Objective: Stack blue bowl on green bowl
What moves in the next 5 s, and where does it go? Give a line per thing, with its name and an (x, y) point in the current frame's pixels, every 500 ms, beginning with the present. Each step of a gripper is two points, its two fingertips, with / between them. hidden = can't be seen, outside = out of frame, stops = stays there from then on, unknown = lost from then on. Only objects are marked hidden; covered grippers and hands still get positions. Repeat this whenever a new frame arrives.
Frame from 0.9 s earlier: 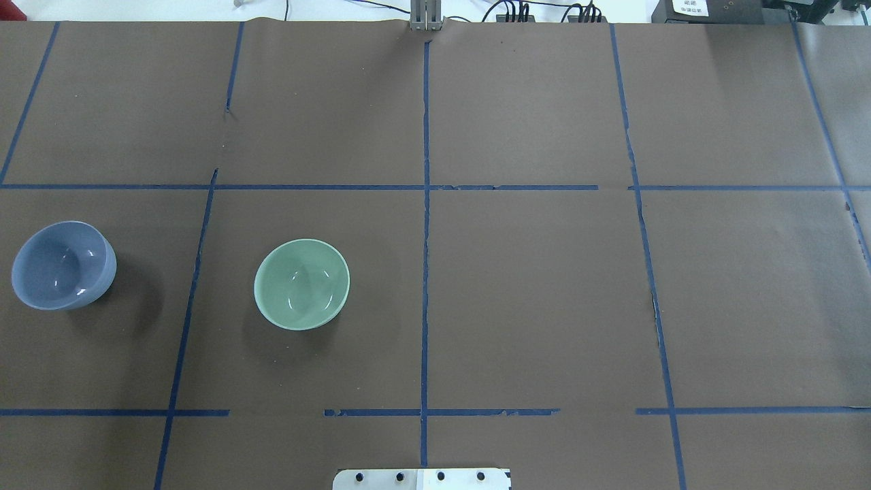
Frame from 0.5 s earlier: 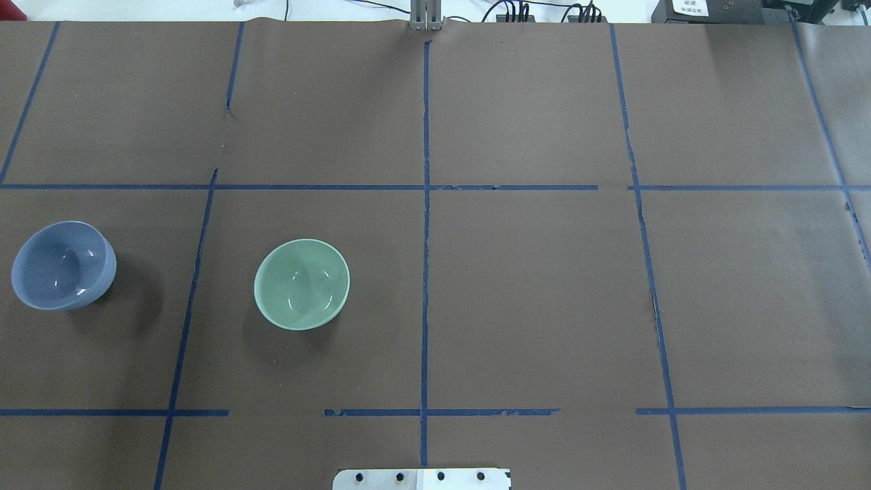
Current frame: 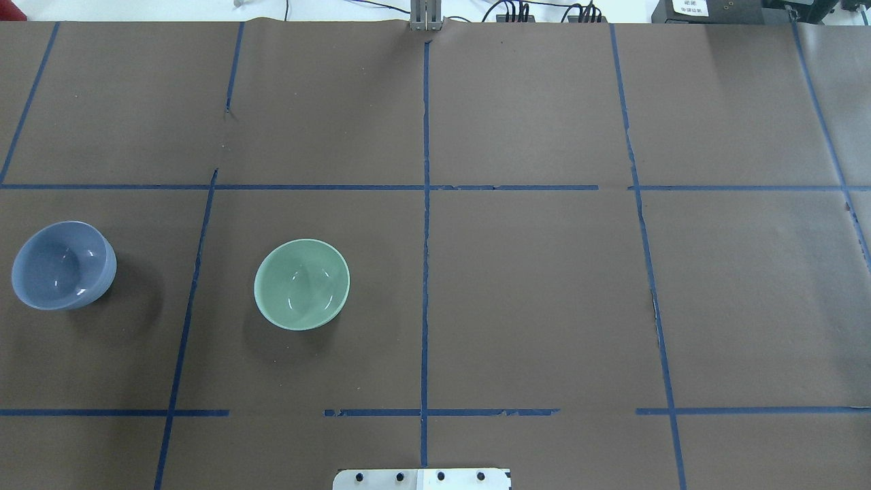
blue bowl: (64, 265) (64, 265) (65, 264) (75, 247) (85, 230) (123, 208) (211, 233) (276, 263) (302, 284) stops
robot's left gripper: outside outside outside/(27, 268) (11, 273)/(27, 273) (20, 256)/(23, 256) (77, 215)/(80, 215) (197, 272)/(200, 271) (248, 286)/(250, 286) (253, 297)/(256, 296) (253, 298)/(255, 297) (241, 298)/(264, 292)

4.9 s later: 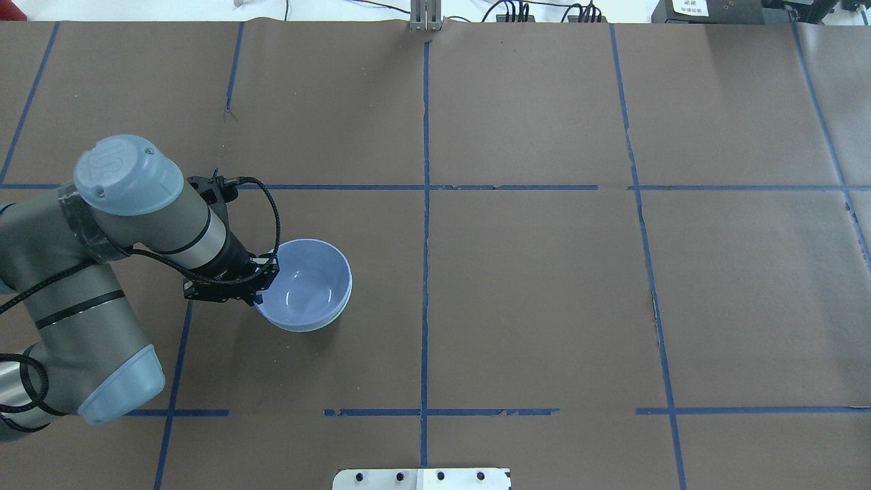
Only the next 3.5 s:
robot's left gripper: (247, 299)/(260, 295) (196, 262)/(251, 250) (57, 203)/(115, 211) outside outside outside stops

